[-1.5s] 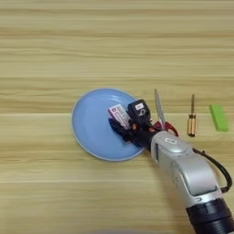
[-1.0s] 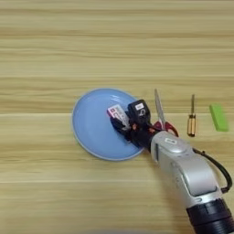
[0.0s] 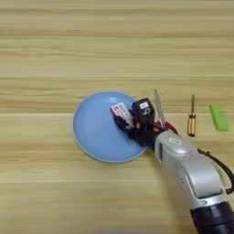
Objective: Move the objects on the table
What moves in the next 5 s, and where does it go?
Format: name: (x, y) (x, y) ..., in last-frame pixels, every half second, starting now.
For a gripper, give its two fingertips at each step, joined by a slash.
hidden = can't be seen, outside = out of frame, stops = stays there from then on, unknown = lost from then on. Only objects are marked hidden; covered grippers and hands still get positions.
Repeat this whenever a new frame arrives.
white and red paper clip box: (122, 115) (140, 108) (158, 101) (182, 99) (211, 101) (229, 99) (232, 107) stops
black robot gripper: (114, 116)/(129, 110) (131, 108)/(147, 103) (149, 100)/(165, 96) (173, 98)/(189, 95) (201, 99)/(218, 98) (224, 102)/(232, 102) (232, 113)/(232, 112) (232, 114)/(232, 113) (226, 112)/(232, 111) (224, 110)/(232, 109) (223, 102)/(232, 101)

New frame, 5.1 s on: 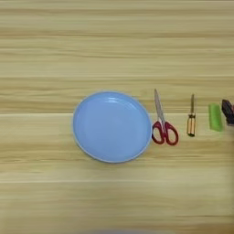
orange-handled screwdriver: (192, 119) (192, 119) (192, 119) (192, 119) (192, 119) (192, 119) (192, 119) (192, 119) (192, 119) (190, 118) (188, 116)
black robot gripper: (223, 100)/(232, 99) (208, 98)/(229, 96) (192, 97)/(224, 93) (178, 99)/(211, 94) (174, 103)/(207, 98) (172, 108)/(204, 103) (170, 113)/(202, 107) (171, 114)/(203, 108) (173, 114)/(198, 109) (177, 114)/(192, 111) (181, 113)/(188, 112)

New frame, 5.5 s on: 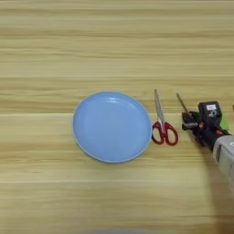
orange-handled screwdriver: (190, 116) (188, 117) (176, 111) (161, 103) (135, 106) (112, 110) (101, 117) (99, 120) (101, 129) (102, 133) (102, 133)
black robot gripper: (182, 113)/(190, 112) (180, 115)/(188, 113) (168, 109)/(176, 106) (154, 102)/(161, 99) (128, 106)/(135, 102) (105, 110)/(112, 106) (94, 116)/(101, 112) (92, 120)/(98, 116) (90, 121)/(101, 116) (86, 122)/(104, 113) (82, 121)/(109, 108)

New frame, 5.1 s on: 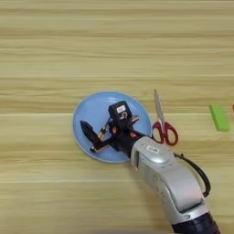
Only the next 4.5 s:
black robot gripper: (81, 121)/(110, 107) (95, 110)/(125, 99) (125, 97)/(156, 90) (154, 94)/(188, 89) (165, 101)/(199, 95) (166, 110)/(199, 103) (162, 119)/(193, 109) (160, 126)/(189, 114) (159, 130)/(186, 117) (154, 129)/(181, 117)

